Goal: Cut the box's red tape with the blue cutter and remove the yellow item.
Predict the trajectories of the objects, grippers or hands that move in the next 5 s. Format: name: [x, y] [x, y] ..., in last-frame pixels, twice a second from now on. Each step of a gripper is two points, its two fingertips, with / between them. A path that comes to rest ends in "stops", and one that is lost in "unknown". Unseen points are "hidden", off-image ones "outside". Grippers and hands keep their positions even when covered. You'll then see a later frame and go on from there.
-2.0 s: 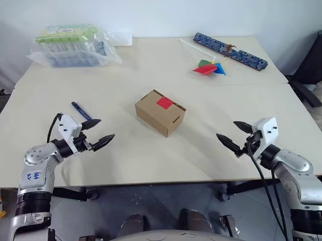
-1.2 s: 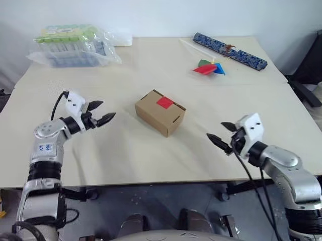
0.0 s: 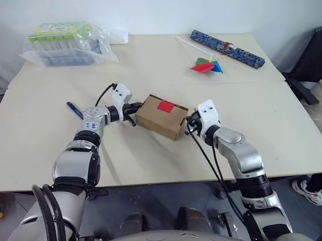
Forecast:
cardboard box with red tape: [162, 117] [164, 125] [167, 132] [170, 138] [170, 129] [177, 121] [173, 123] stops
left gripper: [144, 103]/[144, 106] [148, 106]/[148, 109] [153, 109]/[153, 111] [157, 112]/[157, 114] [155, 109]/[155, 111] [155, 108]/[155, 110] [154, 108]/[154, 110] [142, 104]/[142, 106] [110, 84]/[125, 95] [96, 97]/[111, 100] [82, 109]/[98, 105]
right gripper: [185, 117]/[184, 119] [189, 132]/[188, 134] [193, 146]/[192, 148] [191, 157]/[190, 159] [186, 146]/[185, 148] [198, 131]/[197, 133] [193, 133]/[193, 135] [215, 134]/[215, 136] [229, 102]/[217, 123] [214, 96]/[206, 118] [198, 89]/[195, 113]

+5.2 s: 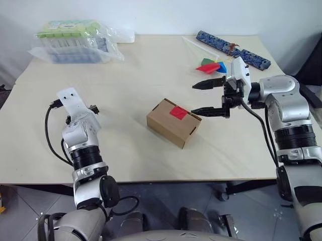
blue cutter: hidden hidden hidden [86, 113] [116, 138] [134, 149] [137, 150] [137, 153] stops
left gripper: [76, 114]/[92, 106] [81, 114]/[89, 109] [82, 114]/[86, 113] [83, 120]/[87, 120] [107, 141]/[108, 144] [125, 149]/[125, 152] [130, 147]/[129, 153] [129, 148]/[128, 160] [127, 150]/[126, 163] [126, 150]/[126, 162] [130, 147]/[129, 158]
right gripper: [192, 87]/[191, 111] [195, 90]/[193, 113] [196, 89]/[194, 113] [197, 89]/[195, 112] [197, 92]/[193, 117] [192, 101]/[188, 127] [192, 104]/[187, 130] [193, 100]/[188, 126] [193, 97]/[188, 123] stops

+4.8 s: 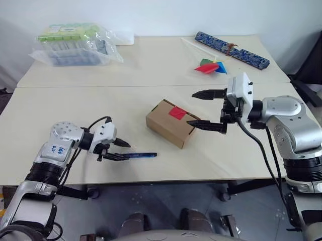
blue cutter: [136, 155] [136, 155] [137, 154] [138, 162] [138, 165] [139, 168] [139, 168] [139, 168] [139, 168] [141, 141] [146, 106]
left gripper: [131, 147]/[129, 158] [129, 147]/[128, 159] [129, 153]/[128, 157] [129, 159]/[127, 163] [129, 162]/[128, 167] [129, 166]/[128, 170] [129, 166]/[128, 170] [130, 166]/[128, 171] [130, 166]/[129, 171] [132, 140]/[132, 145] [136, 107]/[136, 112]
right gripper: [192, 95]/[186, 122] [193, 95]/[188, 122] [189, 99]/[185, 128] [166, 140]/[166, 163] [158, 153]/[158, 167] [150, 167]/[150, 172] [146, 167]/[146, 171] [140, 166]/[141, 171] [135, 165]/[135, 171] [159, 123]/[155, 138] [176, 89]/[165, 103]

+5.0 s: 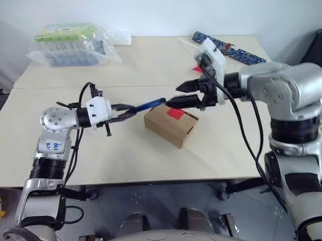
blue cutter: [146, 106] [147, 102] [149, 102] [148, 97] [179, 87] [191, 85] [187, 93] [186, 99] [191, 104] [200, 109] [214, 103]
left gripper: [136, 107]/[136, 112] [141, 102]/[142, 107] [142, 102]/[143, 107] [135, 93]/[141, 113] [116, 85]/[128, 105] [149, 107]/[149, 110] [156, 116]/[156, 118] [157, 115]/[157, 117] [158, 115]/[158, 117] [160, 114]/[160, 116] [161, 114]/[161, 116]
right gripper: [176, 89]/[165, 103] [163, 93]/[153, 102] [157, 97]/[154, 102] [159, 92]/[158, 96] [187, 84]/[185, 88] [197, 83]/[196, 87] [193, 92]/[191, 95] [189, 97]/[188, 101] [196, 101]/[195, 105] [205, 105]/[204, 110] [222, 98]/[220, 102]

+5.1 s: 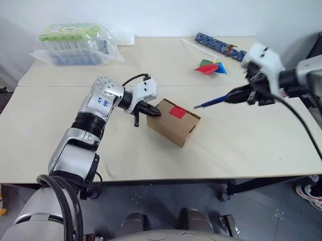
cardboard box with red tape: [174, 123] [174, 123] [174, 123] [174, 123] [175, 123] [175, 123] [169, 123] [171, 125] [172, 128] [173, 129] [176, 129]
blue cutter: [216, 101] [243, 87] [242, 114] [242, 124] [243, 130] [243, 129] [236, 126] [238, 126] [240, 126] [242, 128] [242, 128]
left gripper: [161, 113]/[161, 115] [162, 113]/[162, 115] [163, 113]/[163, 115] [163, 114]/[163, 116] [163, 114]/[163, 116] [162, 112]/[162, 114] [149, 104]/[149, 106] [152, 114]/[151, 116] [155, 124]/[154, 126] [158, 125]/[157, 127] [161, 115]/[161, 117]
right gripper: [225, 96]/[223, 100] [254, 86]/[252, 90] [249, 115]/[246, 118] [254, 125]/[243, 131] [259, 120]/[238, 132] [230, 88]/[216, 102] [207, 100]/[206, 102] [200, 113]/[199, 116] [193, 127]/[192, 129] [192, 127]/[190, 131] [200, 113]/[194, 121]

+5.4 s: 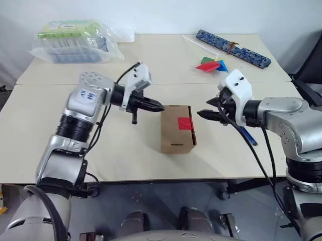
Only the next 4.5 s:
left gripper: [165, 108]/[164, 110] [170, 119]/[169, 121] [171, 120]/[170, 123] [170, 124]/[169, 126] [169, 128]/[168, 130] stops
right gripper: [206, 102]/[197, 112] [207, 112]/[190, 121] [209, 119]/[193, 128] [215, 131]/[198, 139] [220, 140]/[204, 150] [207, 132]/[206, 134] [198, 135]/[197, 137] [192, 134]/[192, 136] [191, 134]/[191, 136] [193, 139]/[192, 141]

